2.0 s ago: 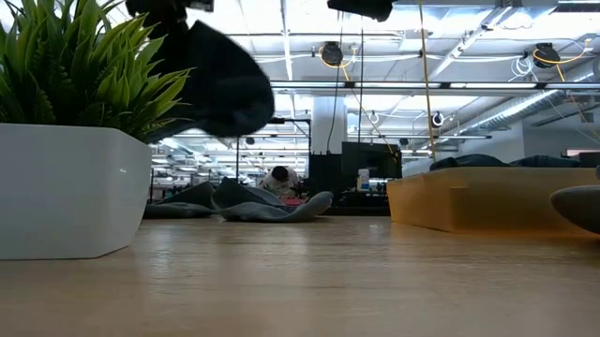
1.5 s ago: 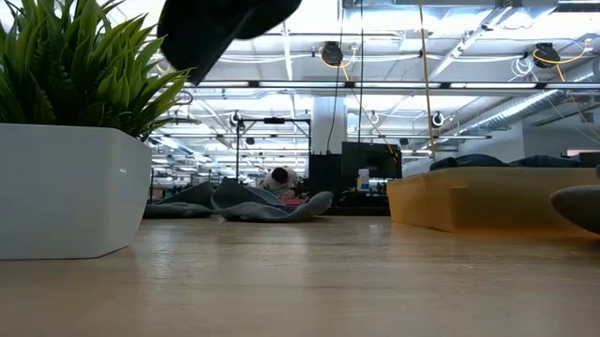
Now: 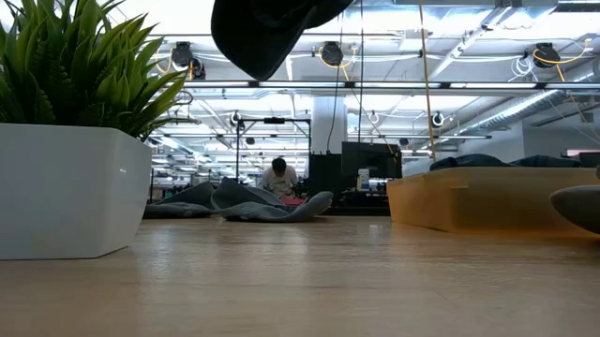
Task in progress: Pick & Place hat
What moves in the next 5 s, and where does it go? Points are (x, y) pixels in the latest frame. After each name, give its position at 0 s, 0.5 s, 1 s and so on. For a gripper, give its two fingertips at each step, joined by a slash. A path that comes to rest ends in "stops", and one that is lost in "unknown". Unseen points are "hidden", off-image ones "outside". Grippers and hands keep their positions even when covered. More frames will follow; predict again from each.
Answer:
dark navy cap: (275, 19) (325, 35) (375, 52) (418, 73) (443, 84) (455, 85) (463, 107) (474, 127) (494, 138) (499, 150) (499, 153)
robot's left gripper: outside outside (210, 4)/outside (204, 9)/outside stops
robot's right gripper: outside outside outside (399, 18)/(399, 18) (426, 27)/(426, 27) (433, 27)/(433, 27) (436, 61)/(436, 61) (435, 73)/(435, 73) (477, 87)/(477, 87) (483, 120)/(482, 119) (482, 87)/(456, 78)

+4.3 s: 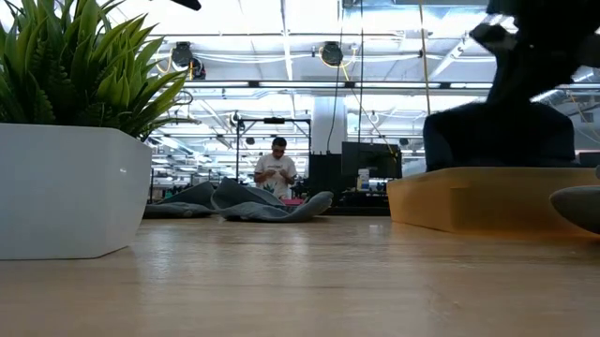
dark navy cap: (499, 148) (499, 153) (499, 153) (498, 156) (489, 166) (488, 166) (488, 166) (490, 168) (487, 171) (515, 172) (482, 169)
robot's right gripper: (482, 115)/(482, 115) (477, 97)/(462, 90) (443, 75)/(428, 60) (434, 131)/(418, 115) (426, 155)/(411, 130) (421, 102)/(420, 88) (464, 107)/(467, 99) (530, 144)/(521, 130) (505, 165)/(495, 156) (516, 159)/(505, 147) (489, 151)/(480, 142)

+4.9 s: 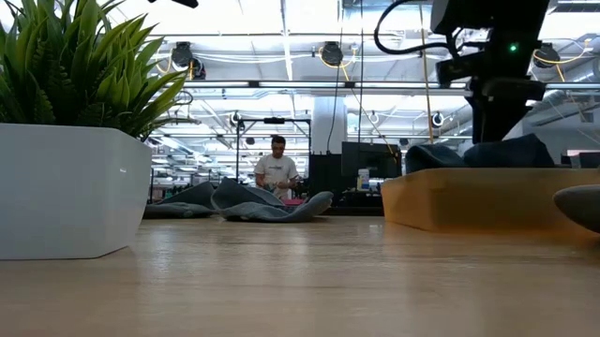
grey cap: (186, 201) (186, 201) (186, 201) (186, 201) (186, 201) (186, 201) (186, 201) (186, 201) (186, 201) (186, 183) (187, 160)
robot's left gripper: (201, 6)/outside (202, 6)/outside (203, 9)/outside (196, 48)/(202, 37) (178, 80)/(199, 75) (190, 113)/(208, 115) (207, 147)/(210, 152) (202, 173)/(198, 179) (198, 191)/(195, 197) (196, 194)/(196, 194) (186, 179)/(186, 179)
robot's right gripper: (486, 151)/(479, 142) (450, 113)/(450, 106) (342, 5)/(355, 14) outside outside outside outside outside outside outside outside

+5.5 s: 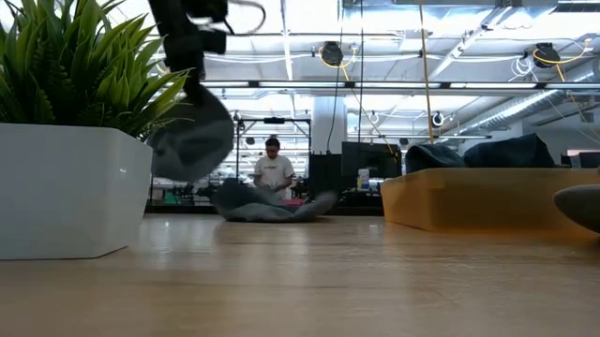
grey cap: (188, 137) (210, 84) (231, 32) (255, 9) (280, 5) (301, 2) (299, 4) (295, 4) (292, 5) (300, 7) (300, 10)
robot's left gripper: (201, 106)/(201, 106) (204, 42)/(204, 41) outside outside outside outside outside outside outside outside outside
robot's right gripper: outside outside outside outside outside outside/(330, 3) outside/(326, 2) (318, 2)/(319, 2) (319, 8)/(319, 8) (334, 15)/(334, 15) (342, 18)/(342, 18)

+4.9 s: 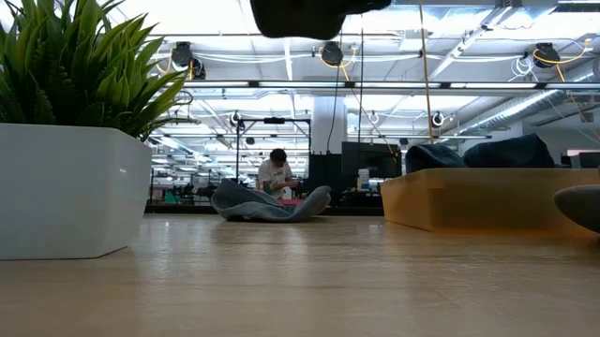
grey cap: (302, 6) (295, 28) (288, 41) (290, 47) (290, 47) (287, 41) (249, 37) (197, 36) (165, 34) (126, 31) (73, 32)
robot's right gripper: (340, 12)/(340, 12) (332, 62)/(332, 62) (326, 75)/(326, 75) (329, 79)/(329, 79) (328, 79)/(328, 79) (327, 77)/(327, 77) (321, 68)/(324, 72) (339, 13)/(346, 28) outside outside outside

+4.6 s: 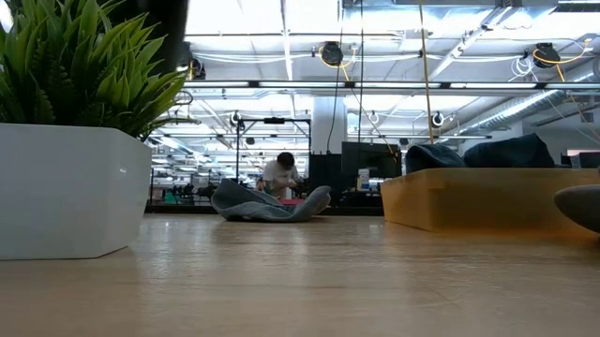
grey cap: (117, 30) (62, 32) hidden hidden hidden hidden hidden hidden hidden hidden hidden

